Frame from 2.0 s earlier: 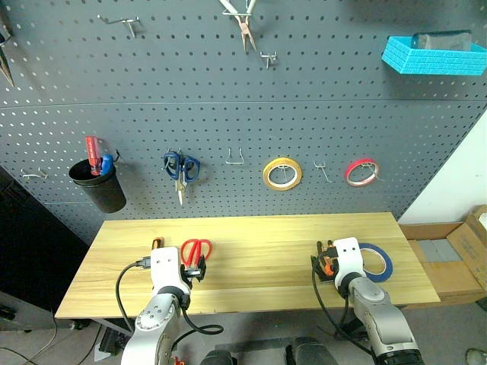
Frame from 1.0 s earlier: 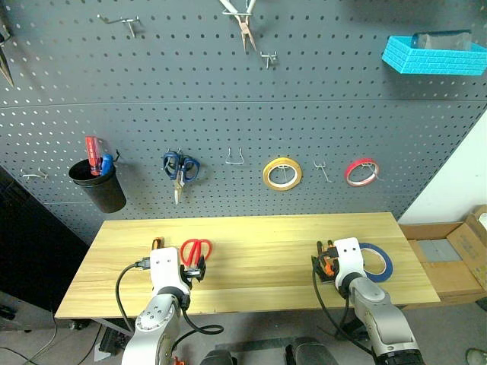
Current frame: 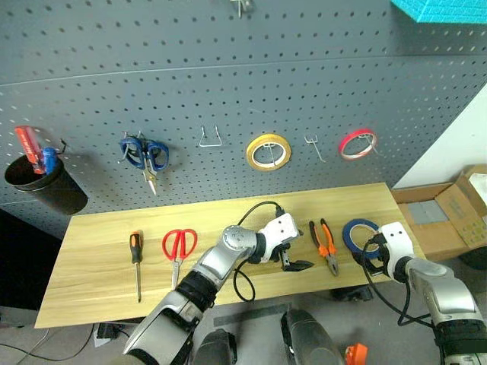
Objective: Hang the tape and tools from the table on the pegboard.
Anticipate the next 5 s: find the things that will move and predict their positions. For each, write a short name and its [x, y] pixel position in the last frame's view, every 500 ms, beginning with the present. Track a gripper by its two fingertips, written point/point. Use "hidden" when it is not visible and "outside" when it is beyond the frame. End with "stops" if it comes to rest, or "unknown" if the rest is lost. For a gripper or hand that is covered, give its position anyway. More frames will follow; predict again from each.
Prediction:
blue tape roll: [363, 238] [368, 232] [370, 229] [372, 227] [350, 208] [325, 186] [321, 180] [319, 181] [307, 169] [310, 163] [327, 167]
orange and black pliers: [325, 246] [329, 240] [329, 239] [330, 239] [327, 245] [323, 253] [322, 255] [326, 257] [323, 249] [326, 245] [330, 246]
red-handled scissors: [179, 255] [178, 248] [179, 247] [180, 246] [182, 253] [183, 261] [184, 263] hidden [183, 259] [182, 255] [185, 251]
black and orange screwdriver: [137, 263] [135, 256] [137, 255] [138, 254] [140, 261] [143, 270] [144, 272] [147, 271] [144, 267] [141, 262] [144, 259]
left gripper: [303, 233]/[314, 264] [300, 232]/[309, 262] [299, 228]/[309, 258] [298, 224]/[308, 254] [282, 216]/[296, 244] [262, 210]/[283, 235] [262, 208]/[284, 233] [266, 216]/[286, 241] [257, 246]/[273, 275] [257, 249]/[274, 278] [259, 250]/[276, 280]
right gripper: [353, 252]/[382, 236] [349, 240]/[377, 224] [355, 238]/[375, 226] [361, 236]/[372, 227] [337, 223]/[346, 216] [310, 207]/[318, 199] [307, 206]/[315, 195] [301, 235]/[317, 208] [314, 232]/[340, 223] [312, 237]/[339, 231] [321, 235]/[337, 230]

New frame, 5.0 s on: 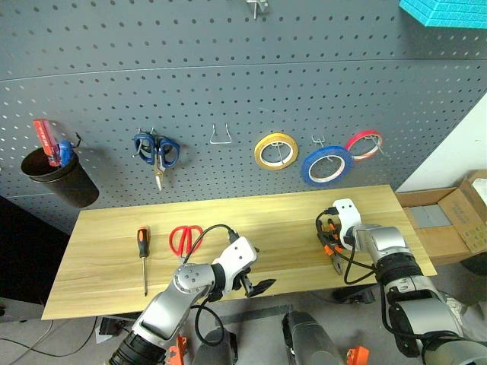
blue tape roll: [327, 167] [332, 169] [336, 171] [337, 175] [342, 178] [342, 177] [343, 178] [345, 173] [347, 168] stops
orange and black pliers: [330, 246] [298, 203] [265, 161] [242, 115] [238, 109] [244, 133] [251, 133] [249, 126] [247, 120] [247, 116] [245, 116]
red-handled scissors: [185, 251] [189, 252] [194, 253] [198, 253] [199, 252] [200, 253] [200, 252] [198, 248] [196, 243] [195, 240] [188, 243]
black and orange screwdriver: [144, 259] hidden hidden hidden hidden hidden hidden hidden hidden [155, 245] [152, 246]
left gripper: [259, 250]/[276, 280] [230, 232]/[254, 254] [200, 214]/[231, 227] [188, 190]/[222, 198] [200, 174]/[234, 183] [203, 174]/[236, 183] [195, 185]/[229, 194] [187, 207]/[218, 216] [179, 229]/[206, 239] [186, 246]/[194, 248] [178, 254]/[185, 256]
right gripper: [321, 235]/[337, 230] [286, 197]/[307, 186] [251, 160]/[277, 142] [226, 116]/[255, 94] [222, 109]/[251, 89] [232, 137]/[258, 117] [242, 160]/[269, 135] [239, 198]/[259, 168] [236, 237]/[249, 202] [235, 260]/[243, 224] [239, 248]/[248, 214]

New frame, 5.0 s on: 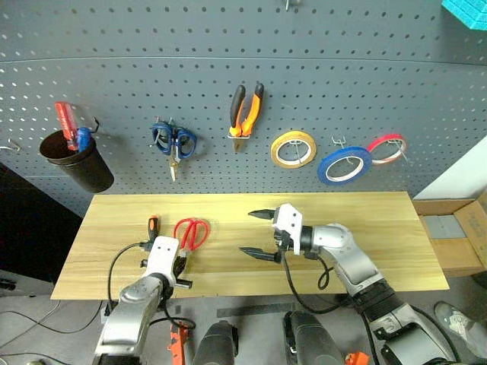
blue tape roll: [344, 166] [350, 179] [336, 185] [336, 187] [336, 181] [335, 175] [336, 166] [341, 158] [342, 158] [348, 173] [346, 176]
orange and black pliers: [245, 116] [259, 132] [256, 140] [255, 142] [251, 136] [246, 130] [241, 118] [235, 107] [244, 102] [259, 118] [256, 125]
red-handled scissors: [188, 243] [198, 203] [193, 173] [188, 175] [183, 169] [177, 163] [167, 156] [159, 148] [159, 141] [182, 150] [185, 156]
black and orange screwdriver: [152, 246] [165, 249] hidden hidden hidden [157, 252] [152, 247] [146, 243] [144, 241] [100, 131] [74, 64]
left gripper: [178, 254]/[185, 256] [183, 220]/[189, 222] [179, 192]/[185, 195] [174, 198]/[184, 201] [156, 215]/[177, 219] [138, 232]/[170, 237] [137, 231]/[164, 234] [139, 225]/[154, 227] [145, 223]/[155, 226] [100, 109]/[116, 116] [64, 43]/[80, 43]
right gripper: [239, 248]/[248, 214] [240, 224]/[258, 192] [242, 216]/[262, 186] [241, 217]/[261, 188] [232, 232]/[248, 200] [223, 247]/[235, 212] [214, 250]/[226, 214] [215, 254]/[226, 219] [219, 250]/[229, 216] [202, 221]/[218, 186] [186, 211]/[202, 174]

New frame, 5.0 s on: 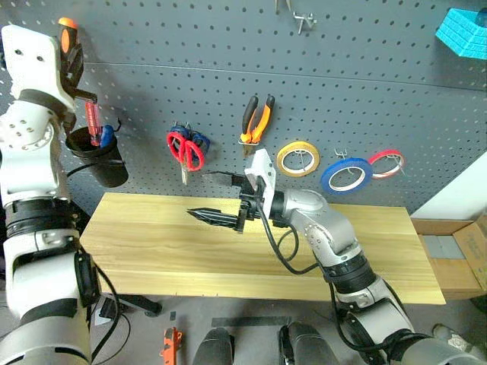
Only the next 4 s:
blue tape roll: [346, 176] [338, 176] [330, 176] [330, 176] [333, 179] [334, 180] [332, 180] stops
orange and black pliers: [256, 125] [252, 126] [248, 128] [248, 129] [248, 133] [249, 135] [249, 135] [253, 135] [253, 138]
black and orange screwdriver: [74, 64] [74, 79] [74, 94] [71, 101] [77, 136] [97, 154] [108, 154] [116, 153] [119, 156]
left gripper: [64, 43]/[80, 43] [64, 59]/[80, 59] [63, 75]/[79, 75] [60, 83]/[75, 81] [66, 120]/[81, 119] [64, 131]/[97, 122] [53, 114]/[96, 105] [76, 97]/[137, 106] [174, 198]/[215, 205]
right gripper: [186, 211]/[202, 174] [183, 195]/[202, 162] [180, 179]/[202, 151] [179, 179]/[201, 150] [179, 178]/[201, 149] [179, 176]/[202, 148] [184, 176]/[207, 146] [211, 186]/[232, 155] [263, 211]/[288, 190]

